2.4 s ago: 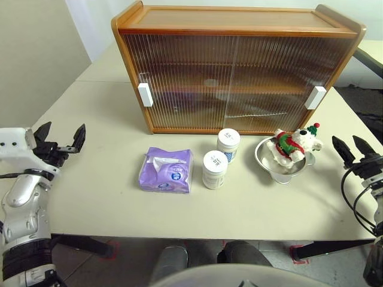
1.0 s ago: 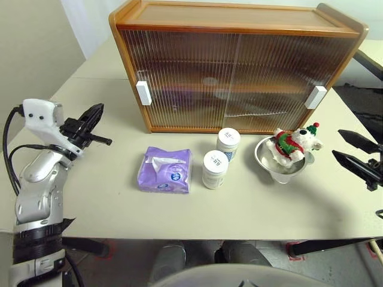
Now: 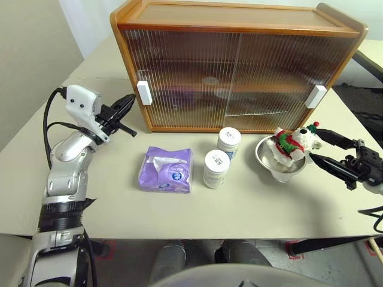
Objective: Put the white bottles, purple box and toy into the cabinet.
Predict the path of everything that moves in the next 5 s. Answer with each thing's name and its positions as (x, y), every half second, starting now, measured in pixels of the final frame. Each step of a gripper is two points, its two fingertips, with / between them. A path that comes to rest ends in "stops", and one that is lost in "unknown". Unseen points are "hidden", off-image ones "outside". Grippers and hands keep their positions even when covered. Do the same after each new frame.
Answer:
ribbed glass sliding door with white handle: (184, 78) (181, 79) (179, 79) (180, 78) (182, 78) (202, 78) (225, 78) (248, 78) (262, 77) (261, 77) (274, 77)
purple tissue pack: (166, 170) (165, 170) (163, 171) (164, 172) (163, 172) (163, 173) (161, 174) (158, 176) (159, 176) (158, 177) (163, 175)
white bottle: (229, 145) (226, 144) (225, 144) (226, 145) (226, 144) (225, 145) (223, 144) (219, 144) (219, 144) (219, 144) (226, 145)
left gripper: (133, 94)/(135, 96) (150, 88)/(152, 90) (136, 94)/(138, 96) (122, 95)/(124, 96) (135, 91)/(138, 93) (154, 89)/(156, 91) (175, 85)/(177, 87) (194, 83)/(196, 85) (204, 84)/(206, 86) (176, 90)/(190, 105) (136, 139)/(154, 152)
right gripper: (309, 154)/(314, 130) (305, 157)/(310, 134) (301, 156)/(306, 133) (298, 156)/(303, 132) (298, 158)/(302, 134) (298, 159)/(302, 135) (301, 162)/(305, 137) (303, 166)/(306, 140) (302, 171)/(303, 142) (290, 166)/(291, 137) (283, 163)/(281, 134)

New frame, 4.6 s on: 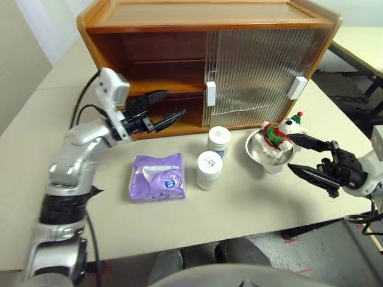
ribbed glass sliding door with white handle: (261, 77) (278, 78) (275, 78) (272, 78) (272, 78) (274, 78) (274, 78) (271, 77) (268, 77) (274, 78) (273, 77)
purple tissue pack: (157, 178) (165, 174) (164, 161) (164, 145) (163, 111) (164, 73) (169, 58) (182, 60) (186, 61) (191, 60) (189, 59)
white bottle: (218, 144) (227, 145) (226, 145) stops
left gripper: (168, 91)/(186, 109) (128, 151)/(146, 163) (137, 159)/(148, 167) (144, 155)/(147, 158) (146, 123)/(149, 126) (150, 87)/(153, 89) (154, 69)/(158, 72) (162, 65)/(167, 67) (143, 75)/(169, 73) (169, 91)/(180, 95) (180, 78)/(183, 79)
right gripper: (287, 164)/(288, 135) (282, 163)/(279, 134) (280, 167)/(277, 135) (277, 169)/(275, 134) (276, 166)/(275, 132) (275, 161)/(275, 128) (274, 162)/(275, 129) (273, 165)/(275, 131) (271, 164)/(273, 130) (268, 161)/(270, 128) (266, 160)/(269, 128)

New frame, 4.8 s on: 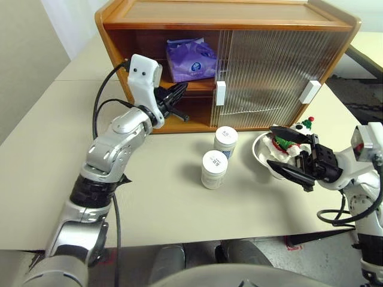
purple tissue pack: (191, 60) (184, 57) (188, 57) (188, 57) (185, 56) (185, 56) (182, 57) (183, 56) (185, 56) (188, 56) (190, 56)
white bottle: (214, 170) (212, 170) (215, 169) (215, 169) (213, 170) (213, 170) (210, 168) (187, 140) (173, 115) (175, 110) (178, 105)
left gripper: (186, 83)/(188, 84) (172, 71)/(175, 72) (171, 107)/(181, 123) (179, 139)/(190, 166) (197, 157)/(203, 186) (207, 162)/(215, 191) (210, 163)/(218, 188) (183, 138)/(199, 152) (162, 118)/(186, 124) (165, 113)/(187, 117) (168, 109)/(188, 111)
right gripper: (266, 160)/(269, 127) (265, 160)/(269, 128) (268, 169)/(268, 135) (270, 176)/(267, 141) (270, 177)/(267, 142) (269, 175)/(267, 141) (268, 175)/(267, 141) (266, 174)/(265, 141) stops

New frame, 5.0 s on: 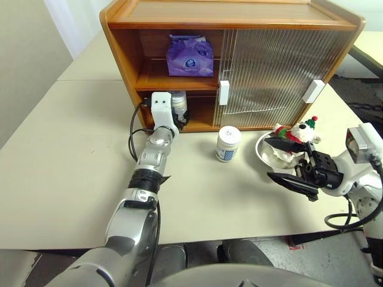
purple tissue pack: (190, 56) (189, 56) (191, 55) (195, 55) (196, 55) (197, 55) (196, 55) (196, 55) stops
white bottle: (178, 105) (179, 105) (180, 105) (182, 105) (184, 104) (184, 104) (190, 103) (195, 102) (203, 102) (207, 102) (208, 102)
left gripper: (168, 109)/(188, 111) (165, 109)/(191, 111) (157, 115)/(187, 118) (159, 115)/(173, 116) (163, 109)/(167, 110) (164, 104)/(168, 105) (174, 102)/(177, 103) (180, 100)/(183, 100) (189, 99)/(192, 100) (189, 111)/(196, 115) (183, 128)/(198, 142)

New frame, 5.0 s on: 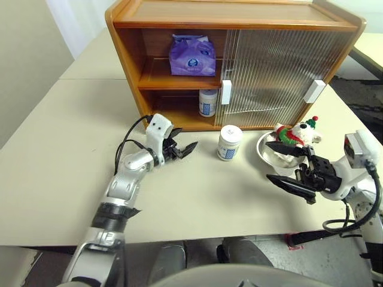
ribbed glass sliding door with white handle: (279, 77) (277, 77) (276, 77) (272, 76) (273, 76) (274, 76) (272, 76) (271, 75) (276, 75) (276, 75) (273, 75)
purple tissue pack: (193, 56) (191, 56) (190, 56) (185, 56) (185, 56) (186, 56) (185, 56) (185, 56) (188, 55) (188, 55) (185, 56)
white bottle: (229, 143) (228, 143) (228, 143) (217, 136) (187, 118) (178, 106) stops
left gripper: (183, 128)/(198, 142) (204, 137)/(219, 155) (220, 143)/(232, 160) (210, 137)/(224, 150) (177, 122)/(196, 128) (167, 112)/(186, 114) (168, 110)/(190, 112) (166, 117)/(194, 118) (187, 118)/(205, 127) (231, 110)/(236, 117) (235, 95)/(237, 97)
right gripper: (266, 175)/(264, 143) (265, 171)/(269, 144) (264, 171)/(271, 146) (263, 171)/(270, 146) (263, 170)/(269, 144) (263, 170)/(269, 144) (264, 172)/(269, 145) (262, 168)/(268, 142) (262, 164)/(268, 138) (270, 160)/(277, 136) (274, 159)/(282, 136)

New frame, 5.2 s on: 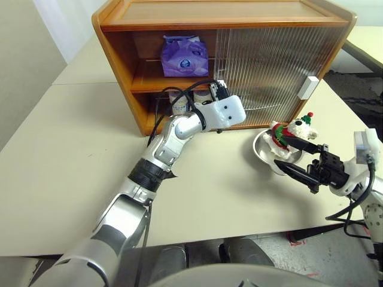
ribbed glass sliding door with white handle: (272, 75) (270, 75) (268, 76) (270, 76) (266, 76) (255, 76) (235, 77) (204, 78) (181, 80) stops
left gripper: (224, 88)/(227, 90) (215, 81)/(218, 83) (219, 87)/(221, 89) (233, 95)/(235, 97) (226, 88)/(229, 90) (215, 87)/(217, 89) (197, 87)/(200, 89) (171, 90)/(174, 91) (151, 90)/(154, 91) (152, 103)/(160, 113) (156, 119)/(171, 140)
right gripper: (274, 160)/(281, 137) (274, 160)/(281, 138) (274, 160)/(281, 137) (273, 159)/(279, 137) (270, 160)/(276, 137) (268, 160)/(274, 137) (269, 159)/(274, 136) (272, 157)/(277, 133) (277, 154)/(281, 129) (285, 139)/(288, 121) (293, 120)/(296, 112)

